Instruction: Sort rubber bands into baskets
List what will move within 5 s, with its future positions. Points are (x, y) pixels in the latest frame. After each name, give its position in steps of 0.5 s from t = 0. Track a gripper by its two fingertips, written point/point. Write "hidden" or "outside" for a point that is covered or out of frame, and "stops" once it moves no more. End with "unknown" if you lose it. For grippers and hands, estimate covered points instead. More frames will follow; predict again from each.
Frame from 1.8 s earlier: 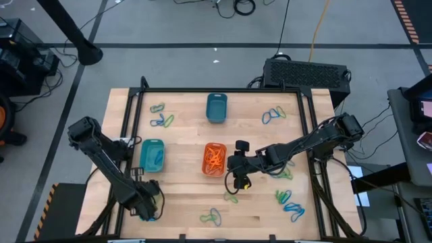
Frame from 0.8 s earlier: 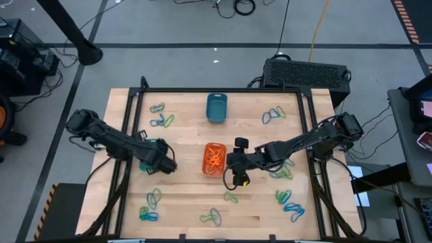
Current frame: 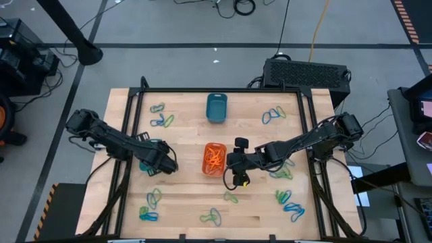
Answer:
robot's left gripper: (146, 148)/(148, 155) (160, 163)/(162, 171) (158, 188)/(159, 196) (149, 186)/(150, 194) (148, 188)/(149, 195) (158, 196)/(158, 204) (197, 203)/(196, 211) (216, 203)/(214, 210) (215, 209)/(214, 212) (217, 206)/(217, 207) (206, 186)/(206, 186)

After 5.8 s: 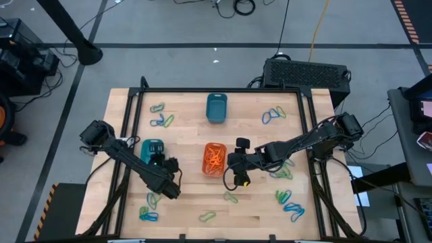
robot's left gripper: (159, 153)/(159, 153) (155, 154)/(155, 154) (154, 144)/(154, 144) (151, 148)/(151, 148) (149, 150)/(150, 154) (154, 139)/(156, 144) (158, 114)/(161, 117) (160, 115)/(164, 118) (159, 114)/(163, 116) (161, 117)/(164, 119) (164, 113)/(164, 114)
robot's right gripper: (229, 166)/(230, 158) (229, 166)/(230, 158) (230, 166)/(230, 158) (230, 166)/(230, 158) (230, 166)/(230, 158) (227, 166)/(228, 158) (231, 165)/(232, 157) (238, 163)/(238, 155) (239, 164)/(240, 156) (241, 169)/(242, 161) (238, 169)/(238, 161)

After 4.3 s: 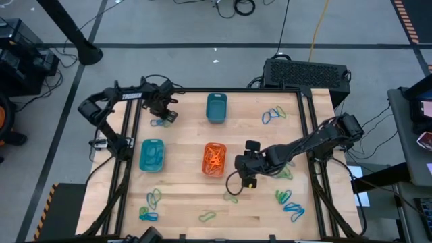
blue rubber band: (157, 123) (157, 122) (155, 112) hidden hidden (155, 160) (154, 160) (154, 160) (153, 160) hidden hidden
robot's left gripper: (160, 118)/(164, 120) (162, 117)/(162, 118) (170, 108)/(170, 108) (158, 133)/(159, 133) (152, 151)/(152, 151) (154, 156)/(155, 157) (154, 153)/(157, 157) (158, 151)/(162, 156) (181, 140)/(184, 146) (194, 152)/(194, 160) (194, 156)/(193, 164)
robot's right gripper: (241, 168)/(242, 160) (240, 169)/(241, 161) (237, 169)/(237, 161) (237, 169)/(237, 161) (235, 170)/(236, 162) (234, 170)/(235, 162) (234, 170)/(235, 162) (234, 167)/(235, 159) (255, 151)/(258, 144) (271, 181)/(275, 174) (292, 211)/(295, 203)

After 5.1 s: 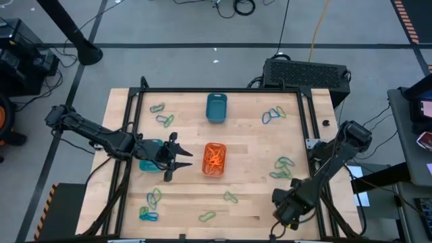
blue rubber band: hidden hidden hidden hidden hidden hidden hidden (227, 184) (222, 185) (218, 186) (200, 170)
robot's left gripper: (194, 156)/(193, 164) (194, 156)/(193, 164) (194, 156)/(193, 164) (193, 156)/(193, 164) (193, 156)/(193, 164) (195, 157)/(194, 165) (214, 180)/(211, 189) (223, 180)/(220, 188) (223, 182)/(219, 189) (222, 183)/(222, 183) (206, 170)/(206, 170)
robot's right gripper: (291, 211)/(294, 203) (290, 208)/(291, 200) (287, 206)/(287, 202) (295, 201)/(295, 201) (295, 189)/(295, 189) (294, 178)/(294, 178) (248, 174)/(248, 174) (223, 181)/(223, 181) (219, 179)/(219, 179) (219, 182)/(219, 181) (228, 182)/(230, 172)

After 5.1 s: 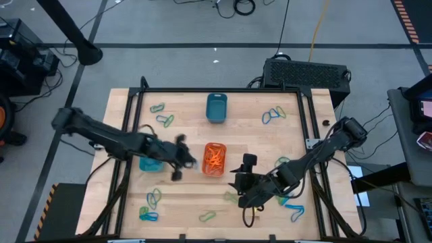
blue rubber band: (196, 166) (155, 160) (154, 163) hidden hidden hidden hidden hidden hidden hidden hidden
robot's left gripper: (196, 161)/(196, 161) (151, 149)/(151, 149) (147, 152)/(148, 154) (146, 153)/(148, 157) (163, 143)/(165, 147) (191, 159)/(191, 164) (191, 161)/(190, 167) (191, 161)/(190, 167) (191, 161)/(190, 167) (194, 163)/(193, 168) (205, 170)/(204, 175)
robot's right gripper: (229, 182)/(231, 172) (233, 182)/(233, 171) (234, 181)/(235, 171) (237, 180)/(238, 170) (252, 173)/(254, 164) (269, 169)/(274, 162) (274, 177)/(278, 170) (274, 179)/(277, 172) (267, 168)/(267, 168) (240, 166)/(240, 166) (231, 173)/(231, 173)

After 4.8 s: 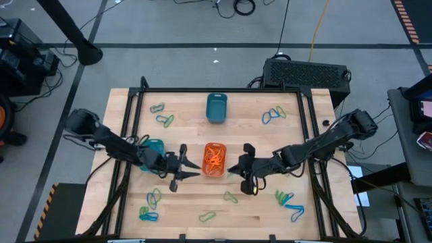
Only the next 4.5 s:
blue rubber band: (230, 174) (230, 180) (220, 183) (213, 184) (212, 180) (209, 171) hidden (153, 161) stops
robot's left gripper: (201, 169)/(200, 175) (205, 170)/(204, 176) (215, 180)/(213, 186) (216, 183)/(214, 189) (216, 184)/(216, 185) (209, 173)/(209, 173) (166, 152)/(166, 152) (151, 153)/(152, 154) (150, 154)/(152, 157) (162, 153)/(164, 156)
robot's right gripper: (229, 170)/(229, 170) (231, 176)/(231, 176) (214, 186)/(214, 186) (212, 181)/(212, 181) (212, 182)/(212, 181) (213, 181)/(213, 172) (216, 182)/(216, 172) (216, 182)/(216, 172) (217, 182)/(217, 172) (224, 179)/(225, 168)

